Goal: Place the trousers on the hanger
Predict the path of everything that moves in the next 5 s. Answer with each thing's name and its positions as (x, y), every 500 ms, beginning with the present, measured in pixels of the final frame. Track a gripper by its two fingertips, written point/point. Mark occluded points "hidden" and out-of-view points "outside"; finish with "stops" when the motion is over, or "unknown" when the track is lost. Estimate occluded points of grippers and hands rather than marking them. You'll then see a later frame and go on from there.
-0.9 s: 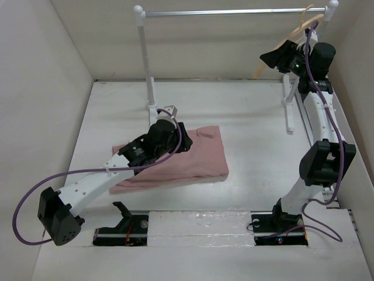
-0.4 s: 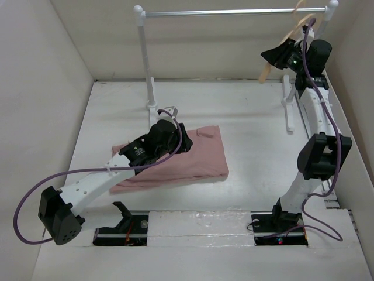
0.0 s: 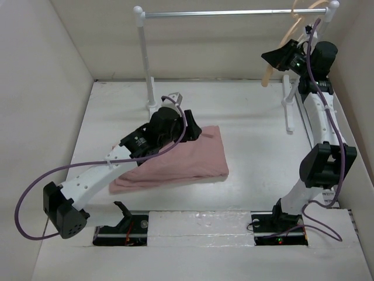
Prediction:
wooden hanger: (290, 35) (282, 64) (258, 103) (237, 135) (232, 164) (221, 158) (218, 156) (216, 156) (205, 156) (208, 156) (219, 130)
pink trousers: (173, 161) (173, 161) (173, 161) (173, 161) (173, 161) (172, 161) (172, 160) (186, 156) (204, 152) (205, 153) (224, 132)
robot's left gripper: (188, 131)/(201, 130) (219, 88)/(237, 90) (239, 102)/(256, 105) (241, 115)/(248, 116) (229, 155)/(236, 154) (216, 151)/(222, 150) (214, 149)/(220, 148) (213, 149)/(219, 147) (200, 148)/(206, 147) (203, 146)/(209, 146) (217, 119)/(224, 119)
robot's right gripper: (262, 54)/(263, 55) (255, 92)/(256, 92) (238, 134)/(240, 134) (234, 145)/(240, 141) (241, 154)/(243, 153) (222, 150)/(227, 148) (216, 151)/(222, 150) (226, 143)/(226, 143) (254, 140)/(254, 140) (248, 145)/(254, 146) (239, 139)/(250, 131)

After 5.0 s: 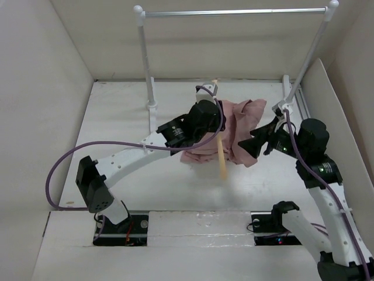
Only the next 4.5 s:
wooden hanger: (219, 130) (220, 134) (221, 133) (221, 120) (253, 71) (273, 51) (298, 46) (297, 51) (300, 53) (299, 55)
pink trousers: (224, 132) (205, 150) (226, 145) (213, 135) (248, 90) (266, 75) (282, 72) (276, 75) (280, 75) (279, 75)
robot's left gripper: (217, 118)/(225, 118) (219, 118)/(227, 119) (221, 114)/(229, 115) (216, 106)/(235, 108) (174, 74)/(200, 74) (174, 120)/(198, 120) (173, 133)/(195, 131) (174, 137)/(196, 134) (175, 128)/(198, 126) (170, 140)/(192, 140)
robot's right gripper: (239, 140)/(250, 131) (247, 133)/(263, 125) (209, 154)/(215, 144) (210, 139)/(210, 139) (239, 78)/(239, 78) (261, 57)/(261, 57) (285, 48)/(285, 49) (291, 51)/(292, 57) (307, 56)/(322, 61) (256, 147)/(274, 147)

